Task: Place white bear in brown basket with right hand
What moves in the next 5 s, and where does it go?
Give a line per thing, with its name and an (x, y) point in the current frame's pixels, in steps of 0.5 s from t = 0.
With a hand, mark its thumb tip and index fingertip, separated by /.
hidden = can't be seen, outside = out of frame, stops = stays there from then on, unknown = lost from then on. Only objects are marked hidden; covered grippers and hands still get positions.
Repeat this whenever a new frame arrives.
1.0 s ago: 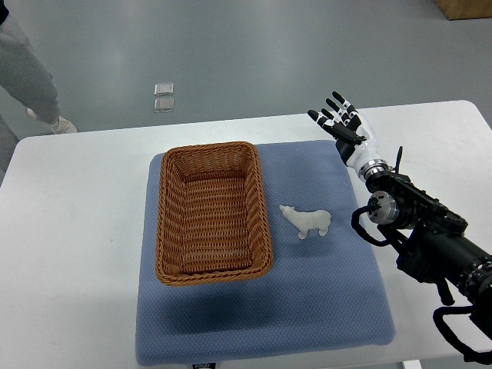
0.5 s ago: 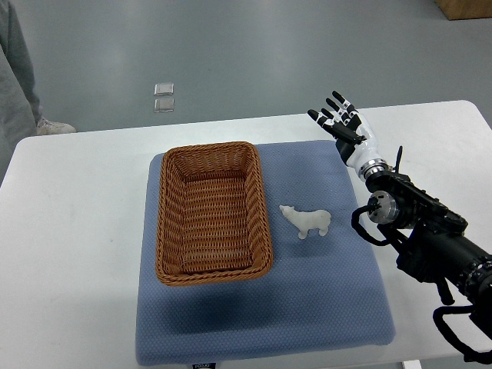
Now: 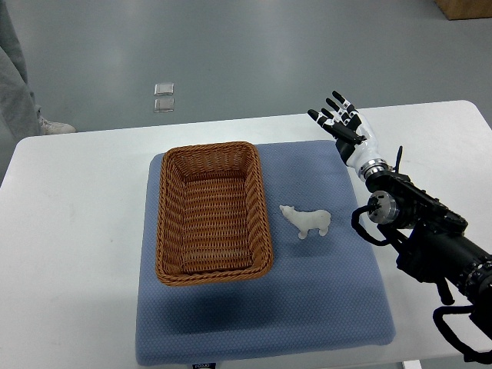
white toy bear: (307, 221) (307, 221) (307, 221) (307, 221) (307, 221) (307, 221) (307, 221) (307, 221) (307, 221) (303, 218) (296, 206)
white and black robot hand: (310, 113)/(334, 93) (312, 112)/(337, 92) (315, 110)/(340, 90) (318, 126)/(329, 98) (322, 153)/(308, 111) (326, 184)/(291, 134) (333, 230)/(283, 196) (327, 232)/(282, 199) (321, 234)/(281, 203) (313, 227)/(289, 206) (305, 214)/(286, 197)

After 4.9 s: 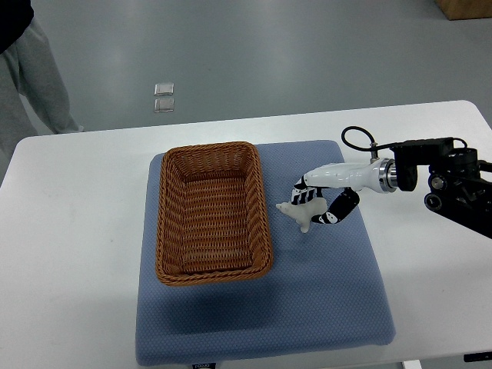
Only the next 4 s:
white toy bear: (303, 212) (262, 177) (214, 171) (185, 192) (195, 196) (205, 199) stops
white and black robot hand: (312, 220)/(294, 203) (273, 185)/(252, 168) (225, 179)/(203, 162) (197, 200)/(172, 180) (208, 205)/(177, 176) (219, 210)/(182, 173) (214, 206)/(175, 161) (228, 110)/(228, 54) (315, 82)/(345, 55)

